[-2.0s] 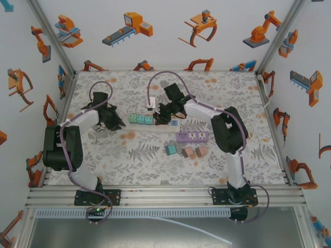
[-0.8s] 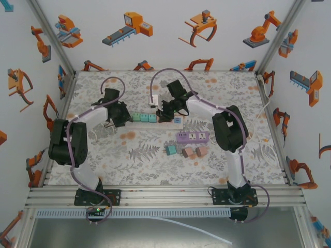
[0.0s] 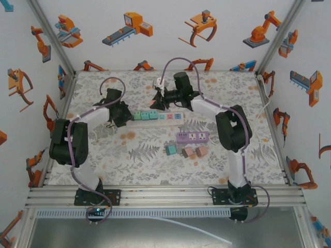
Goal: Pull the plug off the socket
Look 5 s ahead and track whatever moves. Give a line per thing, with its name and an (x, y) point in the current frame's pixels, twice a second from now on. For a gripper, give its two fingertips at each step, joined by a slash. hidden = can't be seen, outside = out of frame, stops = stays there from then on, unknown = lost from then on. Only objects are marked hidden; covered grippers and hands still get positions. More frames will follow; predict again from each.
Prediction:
salmon pink plug: (154, 104) (161, 88) (183, 120) (182, 153) (175, 162) stops
robot's left gripper: (123, 119)/(130, 115) (119, 126)/(130, 121) (120, 118)/(135, 118) (131, 120)/(144, 124) (128, 119)/(143, 122) (126, 118)/(142, 121) (125, 118)/(141, 121) (114, 120)/(133, 117) (114, 120)/(129, 112) (115, 118)/(130, 109) (117, 123)/(129, 116)
robot's right gripper: (148, 102)/(149, 97) (159, 81)/(163, 78) (196, 106)/(200, 107) (182, 144)/(185, 147) (176, 151)/(180, 154) (174, 150)/(177, 154) (175, 151)/(181, 156) (178, 130)/(193, 128) (162, 127)/(167, 108) (149, 111)/(151, 95) (148, 115)/(148, 103)

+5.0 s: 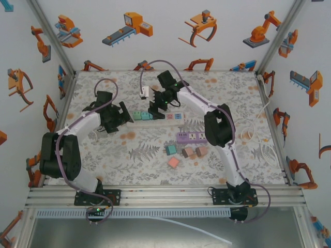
teal plug: (154, 115) (154, 115) (154, 115) (154, 115) (154, 111) (156, 109) (173, 105) (191, 125) (194, 153) (188, 163) (188, 166)
robot's left gripper: (116, 122)/(129, 116) (121, 125)/(130, 120) (125, 123)/(133, 120) (125, 124)/(133, 120) (125, 124)/(133, 120) (121, 124)/(133, 119) (120, 110)/(136, 108) (137, 119)/(148, 127) (149, 135)/(159, 146) (147, 134)/(159, 144) (144, 133)/(157, 142)
robot's right gripper: (147, 115)/(148, 102) (147, 114)/(147, 109) (147, 114)/(147, 109) (147, 113)/(147, 109) (148, 108)/(148, 104) (150, 104)/(151, 99) (173, 94)/(177, 92) (199, 115)/(202, 116) (198, 146)/(202, 148) (190, 154)/(193, 156) (191, 155)/(196, 158)

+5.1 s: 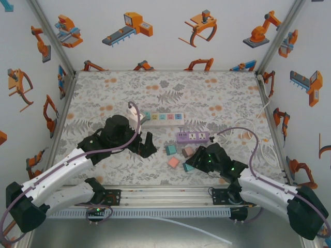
teal plug: (146, 116) (146, 116) (146, 116) (146, 116) (146, 115) (146, 115) (145, 116) (146, 116) (146, 115) (144, 109) (156, 103)
robot's left gripper: (144, 132)/(157, 142) (125, 122)/(143, 127) (114, 118)/(132, 115) (110, 117)/(125, 108) (115, 121)/(127, 111) (121, 122)/(129, 115) (122, 122)/(127, 117) (122, 122)/(127, 117) (122, 122)/(127, 117) (122, 122)/(127, 117) (117, 119)/(128, 110)
robot's right gripper: (191, 154)/(197, 158) (193, 143)/(201, 145) (170, 119)/(179, 112) (146, 116)/(150, 105) (139, 113)/(142, 104) (138, 114)/(139, 109) (137, 116)/(138, 111) (138, 116)/(139, 111) (139, 114)/(140, 110) (138, 106)/(139, 101) (144, 91)/(148, 87)

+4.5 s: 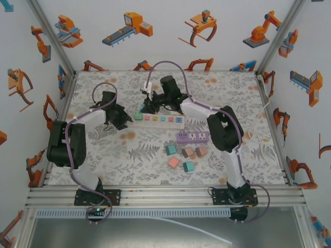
teal plug: (144, 109) (156, 103) (175, 108) (197, 133) (202, 158) (201, 162) stops
robot's left gripper: (122, 122)/(127, 117) (117, 119)/(128, 110) (132, 106)/(146, 109) (151, 120)/(159, 137) (154, 122)/(161, 139) (153, 121)/(161, 138) (153, 120)/(161, 137) (141, 112)/(155, 125) (109, 112)/(128, 112) (98, 123)/(111, 111) (110, 124)/(119, 111)
robot's right gripper: (138, 106)/(139, 101) (145, 91)/(148, 87) (175, 97)/(180, 95) (205, 128)/(208, 129) (205, 148)/(209, 151) (205, 152)/(208, 156) (206, 153)/(211, 159) (208, 140)/(219, 148) (187, 119)/(202, 115) (155, 110)/(167, 96) (135, 112)/(142, 98)

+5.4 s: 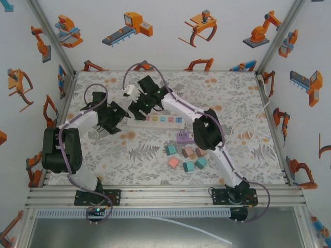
green plug: (138, 116) (137, 116) (137, 115) (129, 109) (131, 100) (144, 94) (157, 120) (149, 140) (149, 143) stops
robot's left gripper: (116, 124)/(124, 114) (119, 126)/(125, 119) (120, 125)/(125, 119) (120, 125)/(125, 119) (115, 125)/(122, 117) (106, 110)/(117, 104) (110, 115)/(124, 119) (115, 122)/(127, 129) (116, 123)/(128, 130) (112, 122)/(126, 126) (93, 125)/(111, 121)
robot's right gripper: (131, 113)/(136, 104) (129, 113)/(131, 109) (129, 113)/(131, 109) (121, 106)/(123, 101) (124, 92)/(127, 88) (147, 83)/(151, 80) (160, 110)/(163, 109) (148, 130)/(152, 129) (146, 133)/(150, 133) (147, 132)/(154, 132) (179, 108)/(195, 106)

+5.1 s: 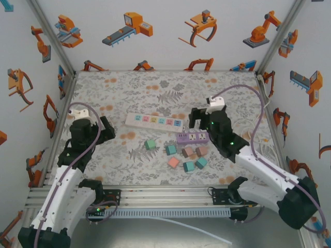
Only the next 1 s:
robot's left gripper: (90, 127)/(109, 122) (83, 132)/(101, 126) (89, 126)/(107, 122)
robot's right gripper: (192, 107)/(211, 106) (232, 122)/(251, 126) (227, 118)/(244, 121)

